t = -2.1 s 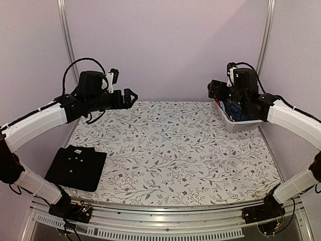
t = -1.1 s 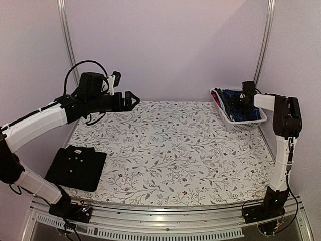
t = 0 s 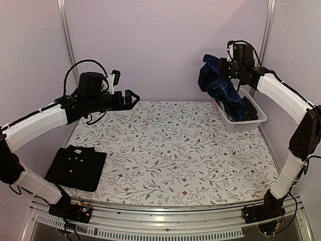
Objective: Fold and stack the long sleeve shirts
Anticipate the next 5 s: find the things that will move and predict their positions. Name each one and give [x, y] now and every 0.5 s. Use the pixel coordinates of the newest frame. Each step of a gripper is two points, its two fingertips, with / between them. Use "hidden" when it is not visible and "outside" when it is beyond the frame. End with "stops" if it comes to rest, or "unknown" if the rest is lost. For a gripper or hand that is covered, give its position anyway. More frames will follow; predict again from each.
blue plaid long sleeve shirt: [223, 88] [180, 102] [179, 142] [178, 147] [178, 148] [178, 148] [176, 149] [176, 148] [175, 147] [155, 134] [116, 109]
robot's left gripper: [122, 101]/[139, 99] [121, 100]/[138, 98] [124, 104]/[140, 102] [140, 135]/[155, 134] [154, 133]/[162, 132] [154, 123]/[154, 123] [152, 120]/[152, 120] [152, 118]/[152, 118] [151, 117]/[151, 117] [133, 89]/[133, 89] [99, 54]/[99, 54]
robot's right gripper: [220, 65]/[221, 65] [172, 68]/[172, 68] [193, 94]/[193, 94] [189, 110]/[189, 110] [188, 113]/[189, 113] [189, 121]/[201, 120] [208, 144]/[223, 145] [202, 150]/[214, 155] [201, 150]/[207, 152] [212, 120]/[212, 120] [236, 59]/[236, 59]

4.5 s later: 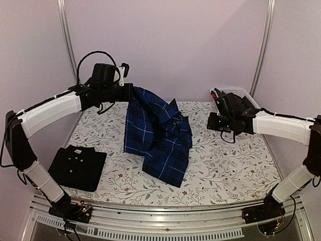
blue plaid long sleeve shirt: [158, 136] [116, 109] [118, 114] [131, 110] [143, 104] [156, 96] [166, 80] [173, 106] [174, 143] [174, 149] [174, 149]
robot's left gripper: [135, 92]/[135, 92] [101, 55]/[101, 55] [108, 53]/[108, 53] [134, 44]/[134, 44] [136, 42]/[136, 42] [128, 37]/[128, 37] [106, 31]/[106, 31] [120, 51]/[120, 51] [135, 111]/[135, 111] [126, 107]/[138, 103] [113, 138]/[124, 135]
robot's right gripper: [211, 123]/[211, 123] [234, 62]/[234, 62] [228, 55]/[229, 55] [180, 147]/[193, 136] [164, 136]/[174, 130] [186, 100]/[186, 100] [227, 45]/[227, 45] [216, 48]/[216, 48] [199, 107]/[199, 107] [193, 106]/[206, 104] [179, 129]/[191, 125]

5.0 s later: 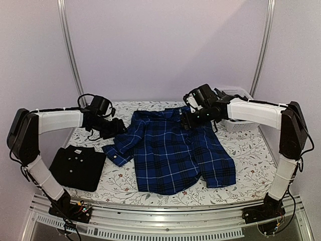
blue plaid long sleeve shirt: [174, 149] [174, 149] [174, 149] [174, 149] [174, 148] [169, 147] stops
robot's left gripper: [116, 135]/[127, 131] [105, 143]/[113, 140] [102, 148]/[111, 145] [101, 150]/[111, 147] [107, 145]/[107, 145] [77, 115]/[77, 115] [72, 117]/[72, 117] [82, 129]/[91, 120] [96, 137]/[103, 127] [102, 133]/[112, 125] [119, 147]/[130, 141]
robot's right gripper: [181, 124]/[193, 121] [179, 134]/[190, 131] [179, 136]/[190, 133] [178, 137]/[190, 134] [175, 137]/[185, 135] [167, 131]/[177, 131] [164, 128]/[176, 127] [156, 119]/[169, 120] [157, 125]/[171, 128] [167, 139]/[182, 140] [193, 139]/[207, 140]

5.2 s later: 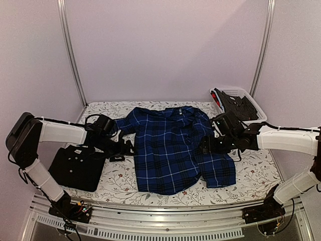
blue plaid long sleeve shirt: [170, 147] [170, 147] [170, 147] [166, 150] [162, 151] [161, 150] [160, 147] [163, 147] [167, 146] [169, 147] [167, 150]
robot's left gripper: [125, 159]/[137, 154] [126, 172]/[139, 168] [136, 181]/[144, 179] [128, 181]/[128, 181] [124, 180]/[124, 180] [122, 176]/[122, 176] [120, 177]/[120, 177] [120, 176]/[120, 176] [120, 175]/[120, 175] [122, 172]/[122, 172] [112, 179]/[120, 177]
robot's right gripper: [199, 147]/[214, 147] [202, 152]/[216, 151] [205, 157]/[220, 156] [217, 159]/[234, 161] [211, 171]/[222, 174] [211, 156]/[211, 156] [224, 125]/[224, 125] [232, 102]/[232, 102] [235, 73]/[235, 73] [234, 69]/[234, 69] [227, 80]/[236, 80]

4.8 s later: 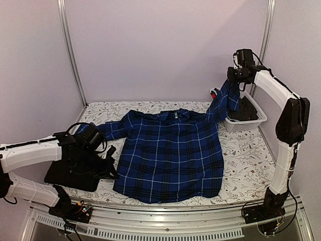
robot's left gripper: [119, 179]/[119, 179] [119, 150]/[130, 147] [144, 125]/[153, 122] [157, 123]/[165, 120] [164, 121]/[166, 121] [160, 106]/[160, 106] [148, 103]/[154, 97] [130, 101]/[136, 96] [86, 123]/[94, 117] [77, 137]/[85, 131] [73, 141]/[81, 136]
robot's right gripper: [231, 76]/[233, 76] [223, 80]/[238, 80] [199, 98]/[209, 98] [186, 118]/[195, 119] [182, 116]/[189, 117] [180, 109]/[187, 111] [181, 114]/[189, 116] [177, 118]/[183, 119] [173, 121]/[179, 122] [170, 120]/[176, 121] [170, 120]/[175, 121]

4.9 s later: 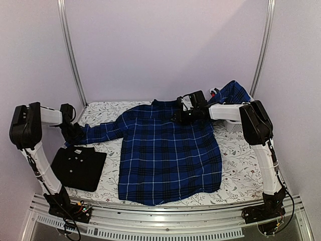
robot's left gripper: [73, 141]/[81, 135] [75, 138]/[78, 137] [76, 136]/[76, 136] [76, 130]/[81, 128] [78, 135]/[86, 133] [75, 138]/[84, 136] [73, 134]/[84, 132] [73, 131]/[79, 130] [76, 129]/[76, 129] [81, 104]/[81, 104] [128, 105]/[128, 105]
robot's right gripper: [170, 120]/[175, 121] [169, 120]/[175, 121] [169, 120]/[175, 121] [169, 120]/[175, 121] [169, 121]/[175, 122] [169, 122]/[175, 123] [170, 122]/[175, 124] [170, 123]/[175, 124] [170, 123]/[175, 124] [170, 123]/[175, 124] [172, 114]/[178, 115]

